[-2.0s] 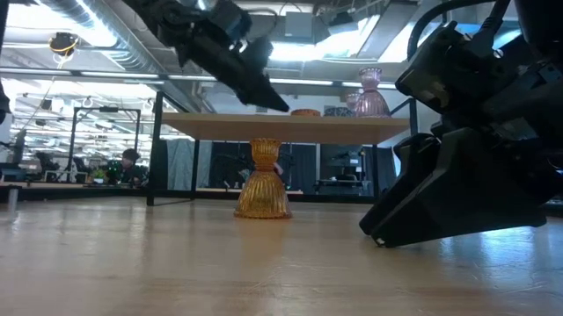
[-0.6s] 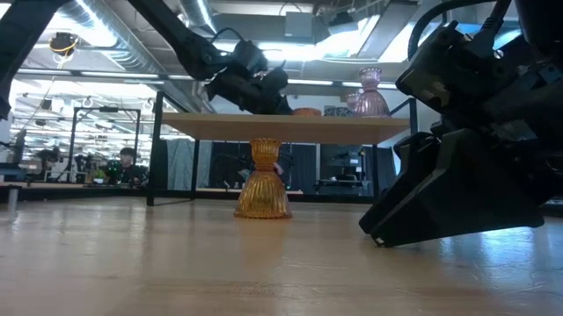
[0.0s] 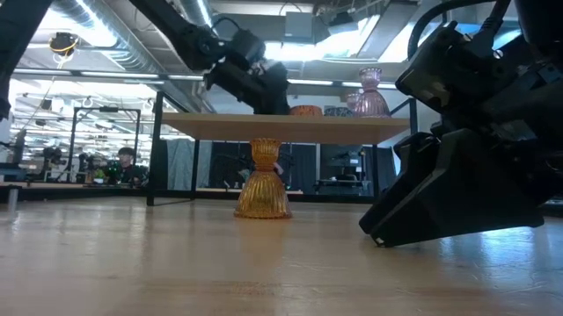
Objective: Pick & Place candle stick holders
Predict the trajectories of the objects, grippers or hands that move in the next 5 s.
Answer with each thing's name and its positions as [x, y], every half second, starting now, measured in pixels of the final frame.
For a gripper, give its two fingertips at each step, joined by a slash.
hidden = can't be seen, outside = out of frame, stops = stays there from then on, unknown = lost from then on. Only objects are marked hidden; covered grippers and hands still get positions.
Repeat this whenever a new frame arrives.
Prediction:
robot's left gripper: [302, 124]/[302, 124] [280, 30]/[280, 30] [166, 30]/[166, 30] [173, 117]/[173, 117] [214, 127]/[212, 122] [197, 79]/[192, 71] [228, 89]/[226, 85] [250, 133]/[249, 131] [243, 153]/[243, 153] [237, 189]/[237, 189] [238, 180]/[238, 180]
robot's right gripper: [378, 246]/[366, 233] [386, 248]/[373, 236] [383, 244]/[370, 233] [369, 230]/[359, 223] [382, 237]/[367, 227] [377, 233]/[364, 225] [376, 232]/[363, 224] [380, 236]/[366, 227] stops

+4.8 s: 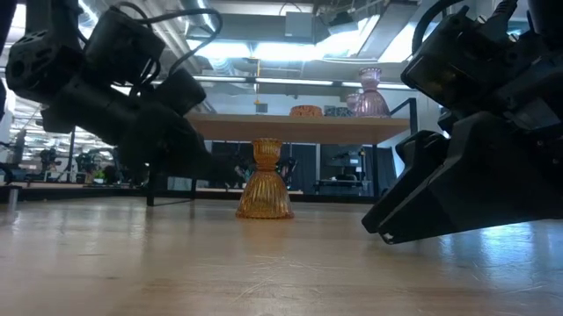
amber ribbed glass candlestick holder: [266, 179] [266, 179] [267, 179] [279, 179] [291, 180] [304, 180] [306, 179] [308, 179] [307, 180] [309, 180] [314, 179]
robot's left gripper: [238, 182]/[238, 182] [240, 178]/[239, 179] [251, 162]/[254, 161] [274, 163]/[276, 159] [295, 179]/[300, 178] [315, 177]/[323, 177] [322, 160]/[329, 156] [326, 169]/[327, 165] [331, 175]/[337, 171] [341, 167]/[350, 157] [343, 182]/[351, 179]

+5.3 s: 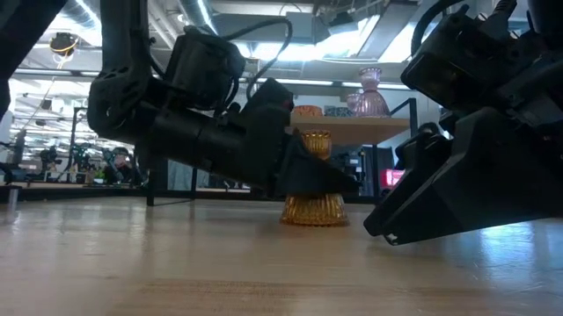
amber ribbed glass candlestick holder: [315, 179] [324, 177] [322, 174] [315, 143] [287, 71] [266, 58] [261, 85] [262, 92] [264, 95] [268, 99] [266, 100]
robot's left gripper: [344, 194]/[354, 192] [354, 187]/[361, 182] [358, 177]/[363, 173] [358, 138]/[361, 132] [325, 50]/[326, 42] [281, 50]/[282, 45] [279, 77]/[280, 73] [279, 90]/[280, 86] [280, 87]/[282, 83] [287, 93]/[289, 88] [285, 98]/[288, 93]

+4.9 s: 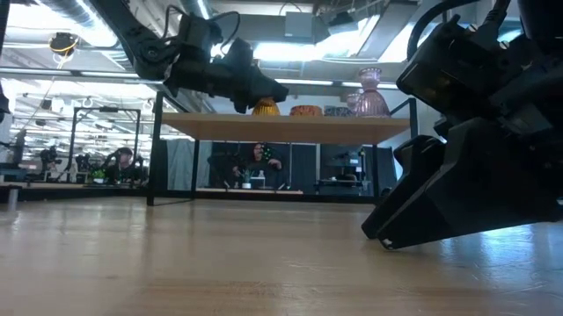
robot's left gripper: [285, 98]/[288, 93] [286, 96]/[288, 90] [288, 90]/[291, 85] [295, 88]/[297, 82] [303, 95]/[306, 90] [296, 81]/[298, 74] [280, 45]/[280, 35] [264, 89]/[264, 88] [268, 93]/[268, 93] [265, 94]/[265, 94] [269, 109]/[269, 109]

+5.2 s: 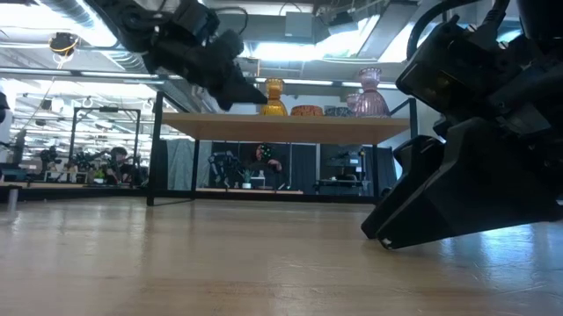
robot's left gripper: [267, 102]/[267, 102] [250, 42]/[250, 42] [236, 32]/[236, 32] [243, 21]/[243, 21] [241, 26]/[241, 26] [240, 26]/[240, 26] [235, 18]/[235, 18] [217, 18]/[217, 18] [212, 11]/[212, 11] [210, 1]/[210, 1] [212, 5]/[212, 4]
robot's right gripper: [379, 241]/[365, 233] [379, 241]/[366, 233] [382, 68]/[380, 77] [396, 32]/[402, 38] [390, 56]/[396, 60] [390, 57]/[395, 61] [396, 54]/[398, 57] [445, 49]/[442, 54] [547, 30]/[525, 45] [524, 65]/[521, 66] [446, 96]/[445, 96]

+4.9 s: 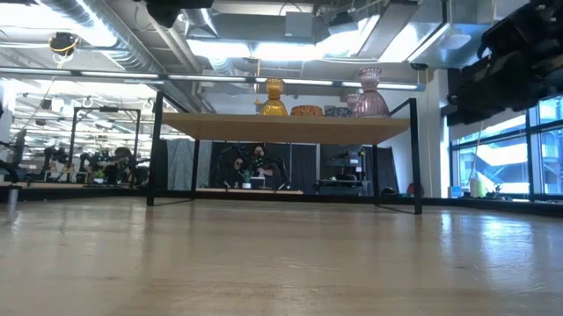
robot's left gripper: [211, 3]/[211, 3] [214, 10]/[214, 10] [214, 27]/[214, 27] [185, 38]/[185, 38] [144, 60]/[144, 60] [140, 69]/[139, 69] stops
robot's right gripper: [452, 99]/[452, 100] [441, 96]/[441, 96] [442, 102]/[442, 102] stops

